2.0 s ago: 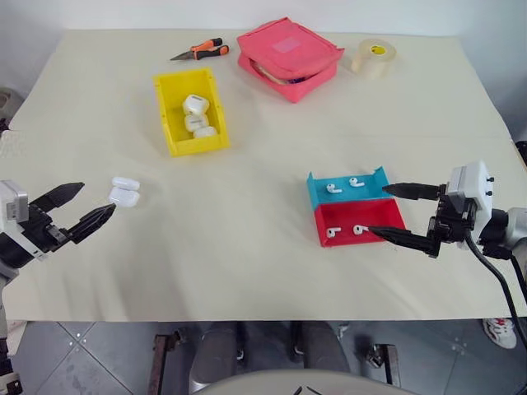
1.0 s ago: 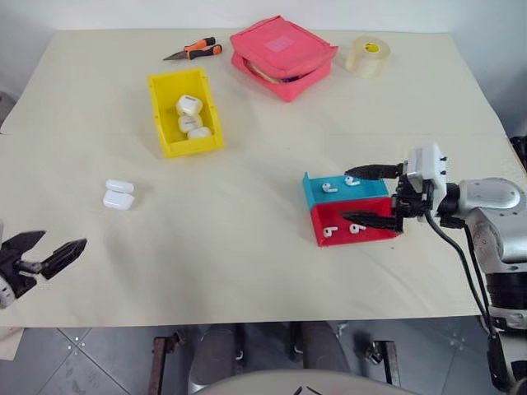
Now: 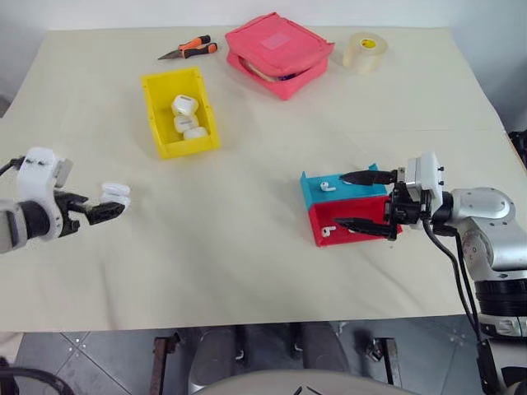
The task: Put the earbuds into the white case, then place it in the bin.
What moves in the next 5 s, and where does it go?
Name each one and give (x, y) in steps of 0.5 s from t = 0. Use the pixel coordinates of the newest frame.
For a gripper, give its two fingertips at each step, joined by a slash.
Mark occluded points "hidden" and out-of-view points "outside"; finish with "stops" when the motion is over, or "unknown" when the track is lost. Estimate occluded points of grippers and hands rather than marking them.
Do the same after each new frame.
white charging case: (115, 197) (114, 196) (114, 196) (115, 194) (209, 166) (285, 177) (314, 205) (311, 219) (309, 230) stops
white earbud: (355, 228) (353, 226) hidden hidden (367, 229) stops
white earbud: (327, 187) (326, 185) (326, 185) (327, 185) (339, 187) stops
left gripper: (89, 199)/(125, 207) (114, 191)/(135, 202) (115, 189)/(135, 204) (114, 190)/(130, 206) (205, 163)/(223, 181) (282, 167)/(295, 198) (311, 189)/(322, 227) (309, 205)/(319, 241) (307, 216)/(317, 251) stops
right gripper: (338, 178)/(334, 220) (338, 177)/(333, 218) (341, 179)/(333, 221) (342, 178)/(333, 219) (361, 180)/(347, 222) (379, 180)/(358, 218) (386, 189)/(363, 226) (388, 200)/(367, 238) (385, 209)/(367, 243) (378, 216)/(368, 239) (371, 217)/(365, 237)

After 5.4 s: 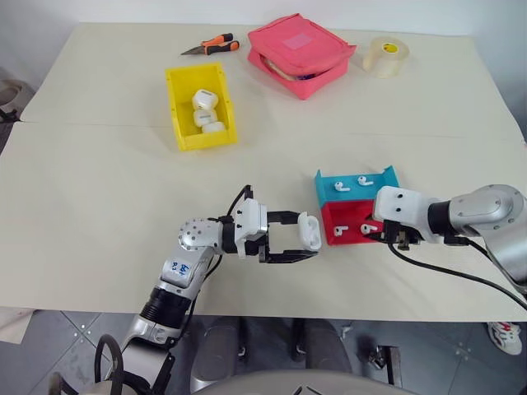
white charging case: (310, 232) (308, 233) (307, 233) (312, 233) (314, 226) (311, 229) (311, 224) stops
white earbud: (368, 229) (368, 229) (369, 228) (358, 200) (336, 198) (321, 202) (319, 196) (316, 199) (315, 201) (314, 208) (314, 209)
left gripper: (308, 218)/(319, 253) (307, 219)/(317, 253) (306, 219)/(316, 253) (311, 218)/(320, 255) (314, 212)/(321, 251) (311, 215)/(317, 257) (312, 209)/(317, 252) stops
right gripper: (366, 218)/(363, 235) (363, 217)/(362, 235) (362, 221)/(361, 233) (353, 195)/(350, 205) (333, 192)/(328, 203) (318, 196)/(313, 207) (317, 189)/(311, 200) (314, 191)/(308, 204) (313, 193)/(307, 206) (313, 199)/(307, 211) (313, 201)/(308, 214)

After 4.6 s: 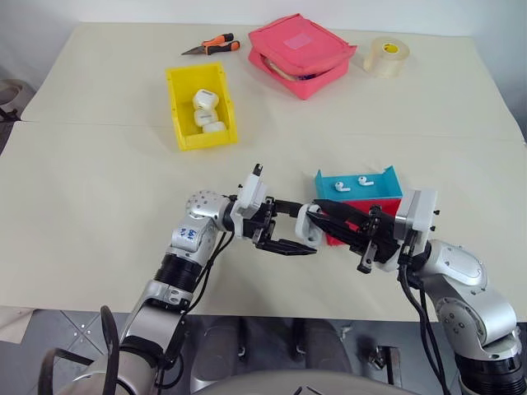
white charging case: (310, 225) (309, 222) (308, 220) (305, 212) (296, 195) (289, 192) (281, 189) stops
white earbud: (314, 209) (314, 209) (314, 210) (312, 205) (301, 188) (294, 185) (286, 182) stops
white earbud: (342, 187) (342, 187) (342, 187) (342, 187) (342, 187) (341, 186) (340, 185) (338, 185) (336, 184) (335, 183) (333, 176)
left gripper: (310, 211)/(317, 252) (310, 209)/(316, 249) (309, 206)/(316, 246) (304, 198)/(312, 237) (295, 184)/(306, 218) (287, 181)/(299, 215) (279, 178)/(292, 212) stops
right gripper: (313, 201)/(306, 212) (313, 202)/(308, 214) (314, 202)/(309, 215) (323, 194)/(315, 213) (346, 183)/(338, 203) (345, 179)/(338, 195) (344, 175)/(338, 188) (336, 178)/(333, 191) (334, 178)/(331, 189) (333, 179)/(329, 189) (329, 173)/(326, 182)

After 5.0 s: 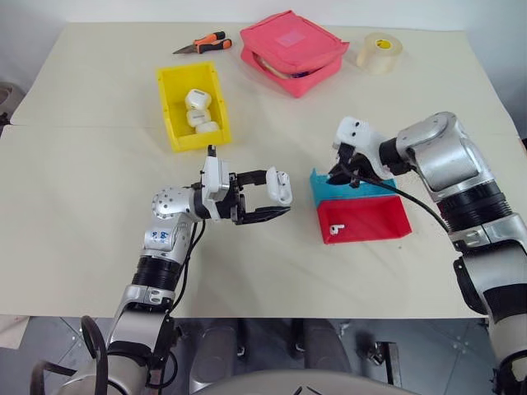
white charging case: (278, 187) (291, 201) (306, 202) (306, 199) (306, 195) (309, 197) (310, 197) (305, 192) (300, 190) (291, 193) (301, 192)
white earbud: (283, 179) (296, 193) (310, 195) (311, 190) (312, 187) (315, 189) (316, 190) (311, 185) (306, 183) (296, 186) hidden
white earbud: (333, 176) (336, 156) (319, 188) (306, 199) (309, 196) (313, 200) (316, 204) (311, 200) (306, 197) (294, 200) hidden
left gripper: (277, 176)/(291, 208) (290, 189)/(301, 224) (305, 189)/(312, 227) (306, 187)/(313, 225) (306, 184)/(314, 221) (308, 185)/(316, 223) (309, 186)/(317, 223) (304, 180)/(313, 217) (299, 178)/(309, 215) (291, 179)/(294, 214) (301, 176)/(303, 211)
right gripper: (329, 173)/(326, 182) (334, 151)/(329, 161) (318, 181)/(311, 193) (305, 192)/(298, 203) (307, 188)/(301, 200) (312, 193)/(305, 205) (315, 198)/(309, 211) (320, 193)/(312, 207) (323, 190)/(314, 206) (341, 170)/(333, 182) (290, 180)/(287, 184)

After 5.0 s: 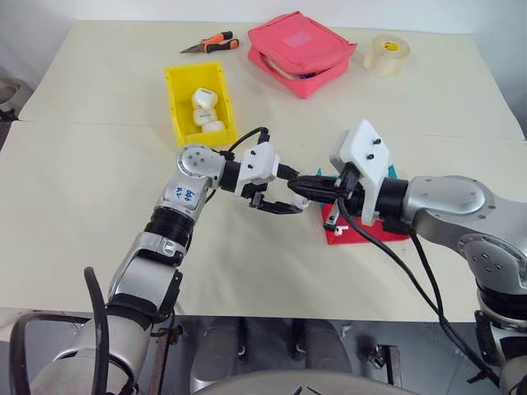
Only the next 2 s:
white charging case: (301, 192) (298, 175) (275, 141) (237, 115) (207, 94)
left gripper: (301, 176)/(303, 211) (297, 160)/(301, 193) (271, 129)/(286, 160) (235, 104)/(260, 131) (217, 93)/(246, 124)
right gripper: (290, 180)/(287, 184) (328, 175)/(325, 180) (360, 157)/(355, 166) (370, 148)/(357, 172) (378, 142)/(360, 179)

